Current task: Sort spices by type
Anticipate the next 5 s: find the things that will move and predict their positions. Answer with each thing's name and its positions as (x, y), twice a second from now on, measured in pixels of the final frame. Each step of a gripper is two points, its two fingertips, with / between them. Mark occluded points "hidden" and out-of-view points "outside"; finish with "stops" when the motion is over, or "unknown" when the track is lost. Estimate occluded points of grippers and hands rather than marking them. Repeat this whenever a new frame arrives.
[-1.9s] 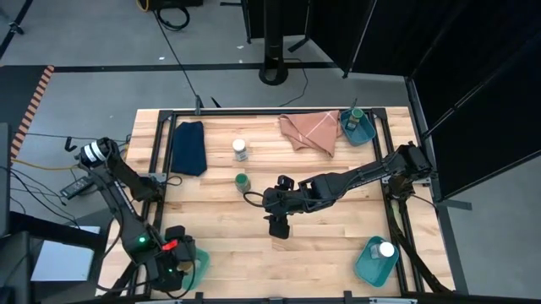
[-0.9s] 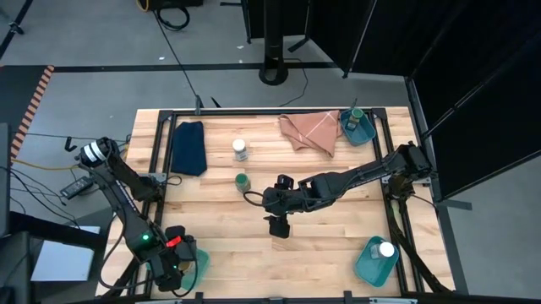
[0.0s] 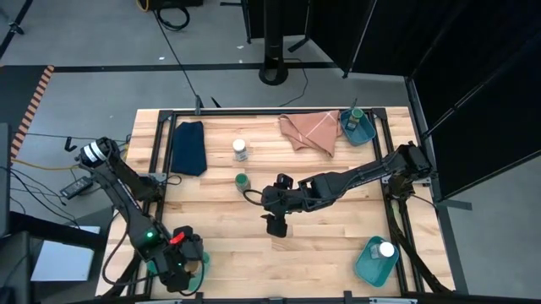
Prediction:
robot's left gripper: (195, 255)/(193, 277) (192, 254)/(189, 278) (193, 241)/(191, 266) (212, 197)/(215, 221) (224, 161)/(231, 182) (235, 146)/(241, 162) (237, 130)/(243, 145) (240, 134)/(244, 149) (241, 134)/(245, 149) (238, 133)/(242, 148) (235, 142)/(240, 156)
robot's right gripper: (261, 217)/(265, 199) (261, 220)/(264, 201) (261, 219)/(264, 201) (262, 212)/(265, 194) (272, 192)/(277, 174) (278, 192)/(282, 174) (289, 189)/(294, 172) stops

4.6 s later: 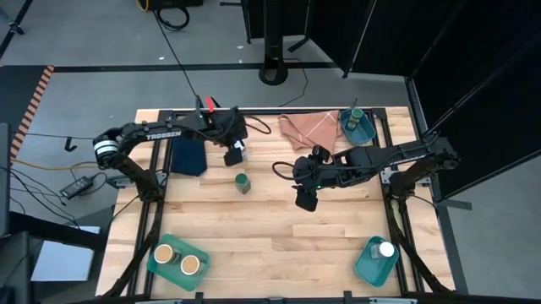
spice jar with white cap: (240, 150) (240, 150) (240, 150) (240, 150) (240, 150) (240, 150) (243, 151) (257, 152) (274, 152) (286, 153) (288, 156)
robot's left gripper: (237, 135)/(241, 150) (237, 141)/(242, 155) (238, 143)/(246, 155) (240, 143)/(249, 153) (237, 146)/(246, 156) (238, 145)/(245, 152) (243, 148)/(249, 153) (256, 154)/(261, 161) (274, 150)/(277, 159) (289, 147)/(291, 159) (289, 150)/(291, 162)
robot's right gripper: (293, 188)/(298, 172) (293, 189)/(298, 172) (293, 188)/(298, 172) (293, 189)/(299, 173) (293, 190)/(299, 173) (293, 189)/(299, 173) (287, 185)/(293, 169) (290, 176)/(294, 159) (302, 168)/(306, 148) (299, 164)/(304, 141) (287, 163)/(292, 139)

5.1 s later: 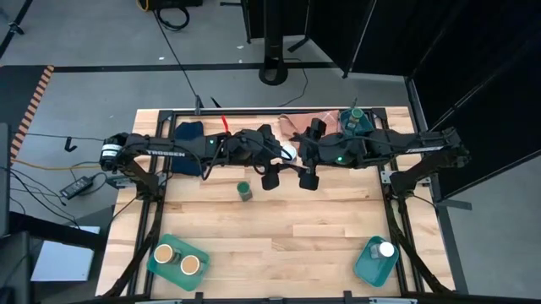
spice jar with white cap: (288, 157) (288, 158) (288, 158) (289, 157) (289, 157) (312, 157) (334, 158) (353, 167) (358, 211) (366, 242) (369, 254)
robot's left gripper: (290, 151)/(292, 163) (290, 153)/(292, 165) (291, 152)/(293, 165) (291, 153)/(293, 165) (289, 152)/(292, 169) (282, 156)/(285, 176) (282, 158)/(285, 178) (282, 158)/(285, 178) (282, 158)/(285, 178) (283, 155)/(287, 175) (282, 154)/(287, 174)
robot's right gripper: (285, 164)/(290, 141) (283, 162)/(288, 139) (285, 161)/(288, 144) (287, 160)/(289, 146) (287, 160)/(289, 147) (288, 159)/(291, 146) (320, 151)/(325, 138) (351, 166)/(357, 154) (355, 213)/(361, 202) (364, 242)/(371, 232) (368, 253)/(375, 244)

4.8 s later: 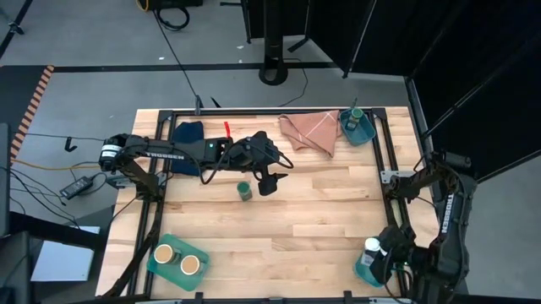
spice jar with white cap: (369, 253) (368, 255) (366, 257) (366, 259) (372, 263) stops
robot's left gripper: (283, 154)/(287, 174) (282, 153)/(287, 173) (282, 151)/(287, 171) (281, 151)/(287, 171) (281, 150)/(287, 170) (281, 149)/(287, 169) (287, 150)/(292, 170) (288, 150)/(290, 173) (247, 154)/(243, 184) (241, 172)/(236, 200) (253, 179)/(247, 205)
robot's right gripper: (368, 252)/(375, 242) (367, 255)/(375, 246) (365, 256)/(373, 247) (363, 259)/(371, 250) (361, 261)/(372, 249) (362, 261)/(372, 249) (358, 258)/(368, 245) (342, 209)/(349, 193) (343, 175)/(351, 159) (337, 170)/(345, 153) (337, 149)/(345, 132)

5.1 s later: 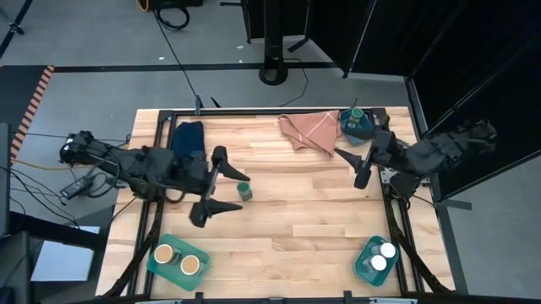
robot's left gripper: (251, 179)/(243, 206) (245, 175)/(235, 202) (241, 157)/(233, 184) (218, 134)/(212, 158) (223, 143)/(227, 162) (231, 155)/(239, 171) (241, 166)/(249, 183) (243, 172)/(252, 188) (239, 177)/(248, 194) (236, 181)/(245, 197) (239, 184)/(248, 199)
robot's right gripper: (335, 149)/(343, 131) (344, 141)/(347, 125) (347, 138)/(349, 123) (355, 140)/(356, 127) (350, 146)/(352, 134) (343, 150)/(345, 138) (335, 154)/(338, 142) (331, 156)/(334, 145) stops

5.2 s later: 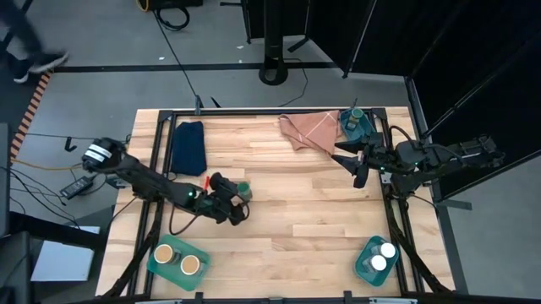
spice jar with green cap: (244, 191) (254, 195) (260, 198) stops
robot's left gripper: (240, 186)/(249, 201) (252, 189)/(261, 203) (261, 190)/(269, 206) (257, 195)/(263, 211) stops
robot's right gripper: (331, 156)/(334, 145) (331, 156)/(334, 145) (310, 173)/(313, 160) (286, 188)/(289, 172) (265, 203)/(266, 184) (260, 202)/(261, 183) (258, 204)/(259, 185) (257, 203)/(258, 185) (257, 200)/(258, 184) (260, 200)/(260, 188) (259, 196)/(261, 185)

